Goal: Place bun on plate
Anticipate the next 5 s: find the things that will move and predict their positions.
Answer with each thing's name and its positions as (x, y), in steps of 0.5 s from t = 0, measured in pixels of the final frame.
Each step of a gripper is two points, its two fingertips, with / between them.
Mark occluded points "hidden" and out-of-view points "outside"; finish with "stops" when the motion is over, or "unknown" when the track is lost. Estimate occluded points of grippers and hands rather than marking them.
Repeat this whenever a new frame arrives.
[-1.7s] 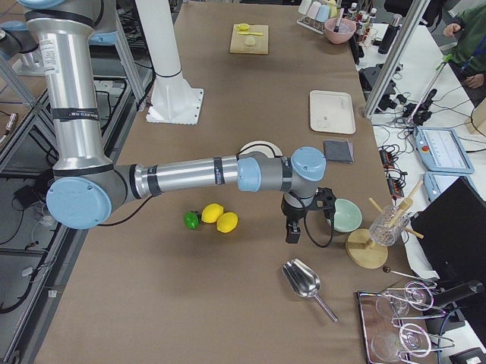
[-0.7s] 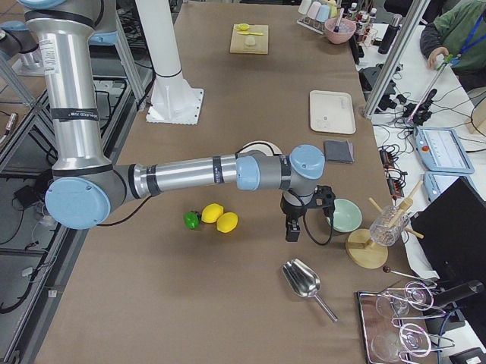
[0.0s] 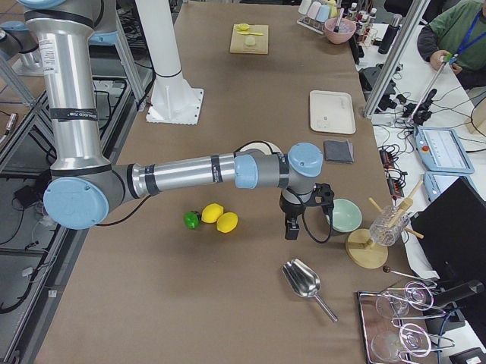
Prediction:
round cream plate: (261, 158) (261, 158) (261, 158) (261, 158) (261, 158) (261, 158) (262, 158) (263, 153) (266, 140) (269, 126) (271, 111)
robot's right gripper: (286, 212)/(288, 237) (286, 211)/(288, 235) (284, 196)/(288, 221) (287, 170)/(290, 193) (276, 160)/(277, 180) (261, 160)/(261, 177) (253, 166)/(253, 183) (253, 172)/(253, 178) (255, 170)/(255, 171) (266, 139)/(265, 140) (267, 124)/(266, 125)

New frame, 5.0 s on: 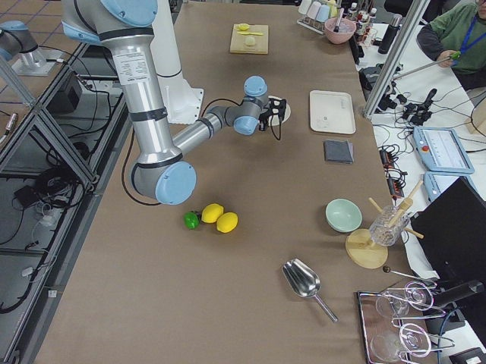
small pale bun: (250, 41) (250, 41) (250, 41) (250, 41) (250, 41) (250, 41) (250, 41) (251, 41) (258, 47) (266, 53) (273, 59)
robot's left gripper: outside/(296, 5) (296, 2)/(296, 8) (291, 11)/(292, 17) (272, 24)/(273, 30) (259, 25)/(259, 31) (255, 32)/(254, 38) (252, 36)/(251, 42) (250, 38)/(249, 42) (250, 39)/(249, 41) (258, 47)/(258, 48) (274, 59)/(274, 60)
robot's right gripper: (267, 125)/(267, 126) (264, 116)/(264, 117) (267, 114)/(267, 115) (273, 108)/(271, 117) (281, 101)/(278, 117) stops

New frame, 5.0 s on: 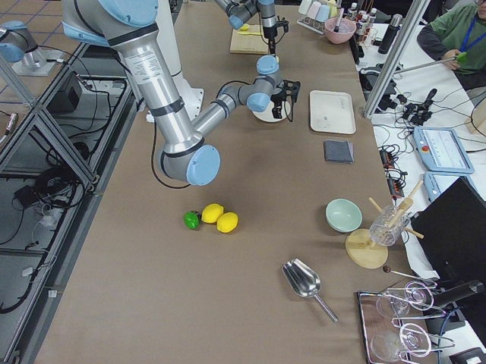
small pale bun: (273, 58) (271, 77) (269, 95) (269, 102) (270, 107) stops
robot's left gripper: (273, 59)/(273, 59) (271, 78)/(271, 79) (270, 95)/(270, 96) (268, 104)/(268, 105) (267, 100)/(269, 107) (273, 84)/(274, 93) (287, 62)/(289, 70) (293, 34)/(294, 42) (296, 5)/(295, 14) outside/(290, 2) outside/(282, 3)
robot's right gripper: (284, 101)/(280, 117) (289, 102)/(285, 119) (296, 121)/(294, 139) (299, 138)/(296, 157) (299, 145)/(296, 165) (294, 153)/(292, 174) (283, 171)/(282, 192) (270, 204)/(273, 228) (253, 224)/(255, 250) (254, 225)/(254, 252) (259, 224)/(259, 250)

